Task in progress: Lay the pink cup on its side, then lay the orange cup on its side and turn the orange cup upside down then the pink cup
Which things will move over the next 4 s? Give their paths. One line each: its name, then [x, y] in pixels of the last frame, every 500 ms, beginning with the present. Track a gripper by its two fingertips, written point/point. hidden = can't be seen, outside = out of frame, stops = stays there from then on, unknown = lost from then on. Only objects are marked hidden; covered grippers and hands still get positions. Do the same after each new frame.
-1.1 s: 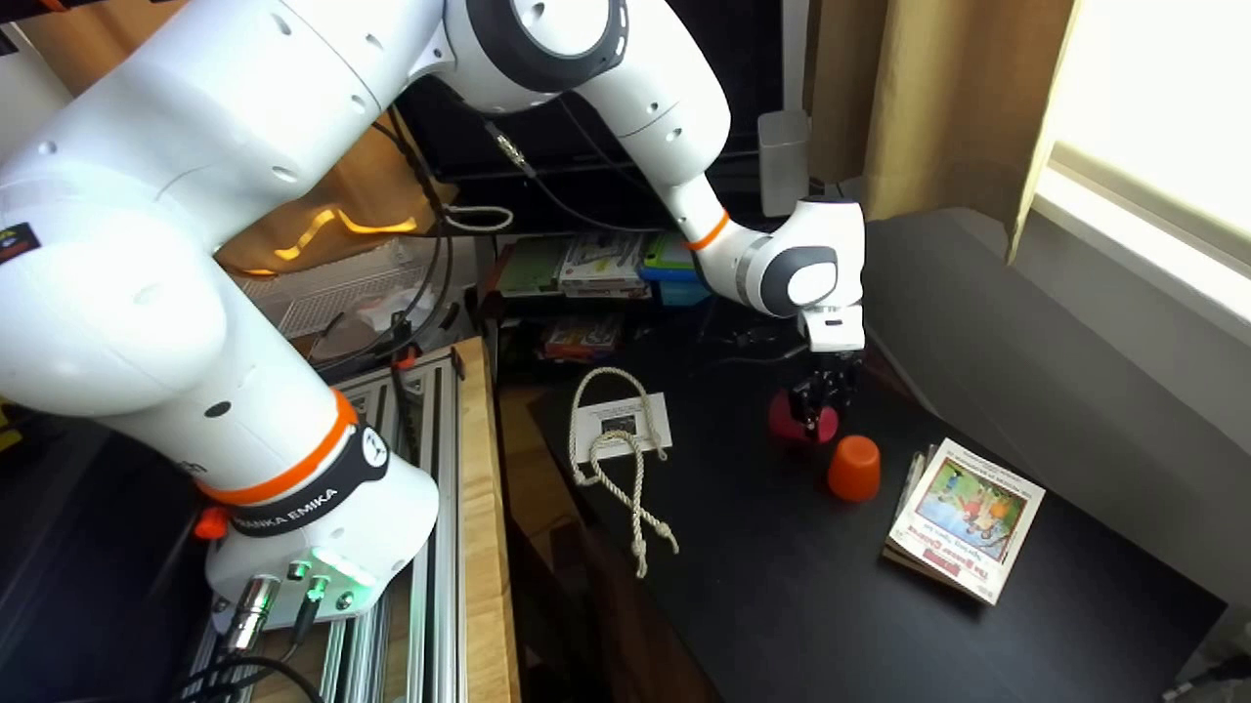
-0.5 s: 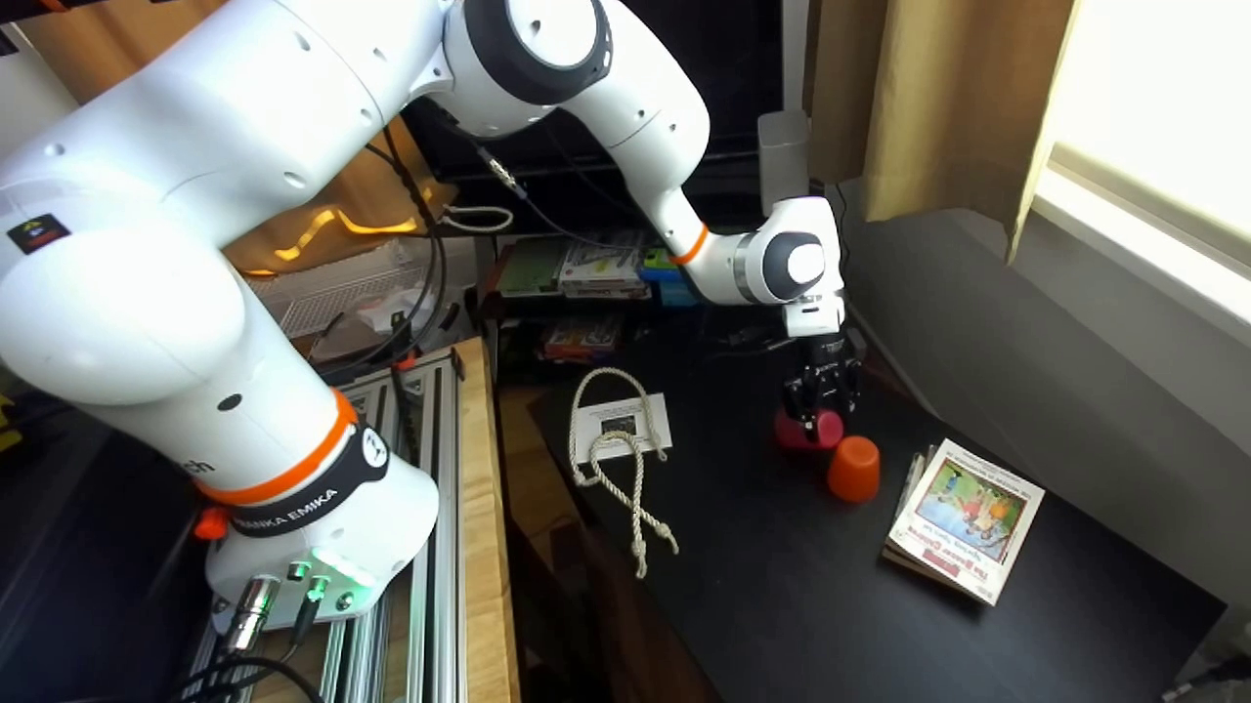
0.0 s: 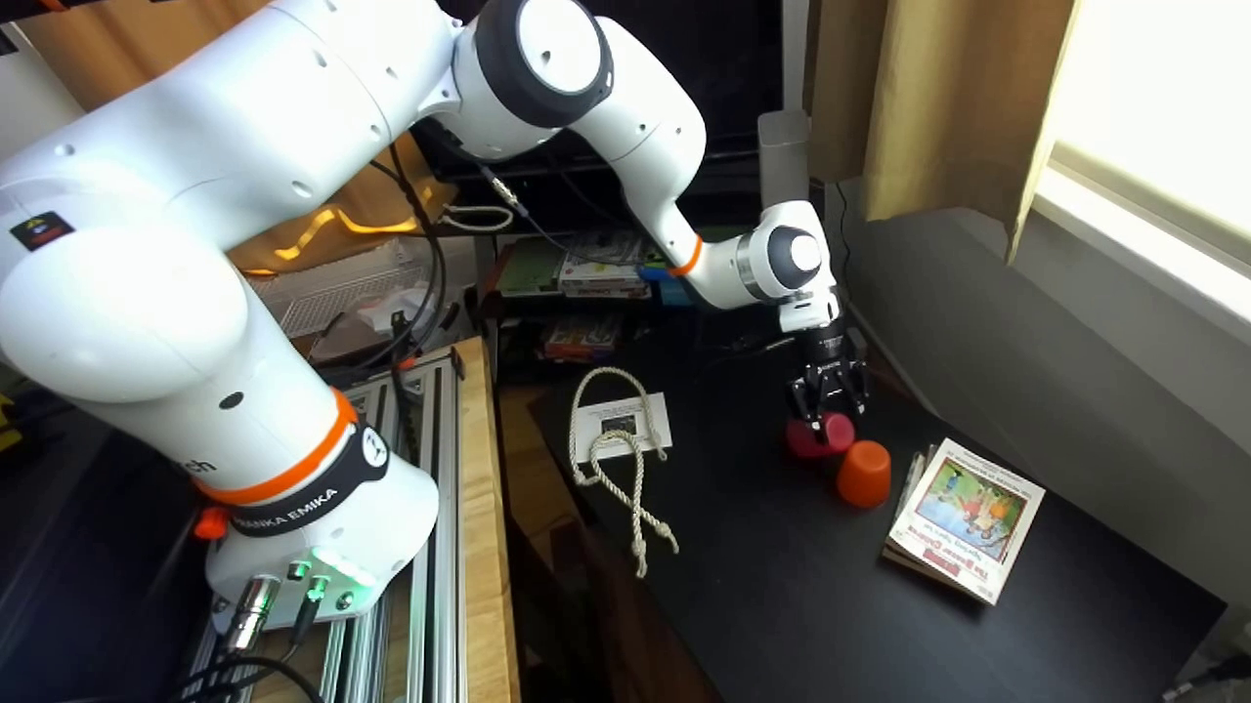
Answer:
gripper: [827, 442]/[857, 430] [836, 446]/[867, 433] [847, 440]/[877, 426] [839, 436]/[883, 415] [846, 429]/[884, 408] [875, 411]/[901, 383] [883, 416]/[889, 380] [845, 430]/[834, 387] [829, 433]/[812, 386]

